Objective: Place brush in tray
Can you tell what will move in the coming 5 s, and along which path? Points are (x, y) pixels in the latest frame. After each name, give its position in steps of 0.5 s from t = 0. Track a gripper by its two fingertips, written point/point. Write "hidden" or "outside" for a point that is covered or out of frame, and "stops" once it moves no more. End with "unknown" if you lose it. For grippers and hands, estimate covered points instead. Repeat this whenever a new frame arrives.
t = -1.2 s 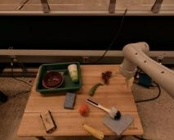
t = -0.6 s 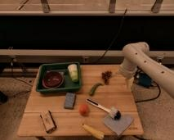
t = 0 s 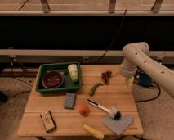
white dish brush with black bristles: (105, 109) (105, 109) (105, 109) (105, 109) (105, 109) (105, 109) (105, 109) (104, 106) (101, 103) stops
gray cloth: (118, 123) (118, 123) (118, 123) (118, 123) (118, 123) (118, 123) (118, 123) (116, 120) (114, 115) stops
robot's right gripper: (126, 90)/(113, 79) (126, 90)/(113, 79) (126, 90)/(113, 79) (123, 86)/(108, 77) (118, 90)/(103, 83) (115, 99)/(99, 93) (112, 113)/(95, 113) (110, 112)/(93, 114) (112, 102)/(95, 104) (114, 99)/(98, 102) (114, 100)/(98, 103)

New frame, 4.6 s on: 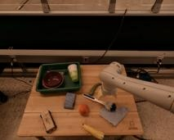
white dish brush with black bristles: (101, 103) (101, 103) (101, 103) (101, 103) (101, 103) (103, 96) (106, 89) (98, 79) (89, 75) (76, 75) (69, 76)
gray cloth: (114, 115) (114, 115) (114, 115) (114, 115) (113, 116) (112, 117) (111, 118) stops
robot's right gripper: (114, 99)/(98, 102) (115, 101)/(98, 103) (116, 102)/(100, 104) (116, 104)/(100, 107) (113, 106)/(100, 110) (109, 103)/(106, 103) (106, 93)/(105, 93) (98, 84)/(97, 85) (88, 80)/(87, 80) (75, 80)/(74, 81) (71, 80)/(66, 80)

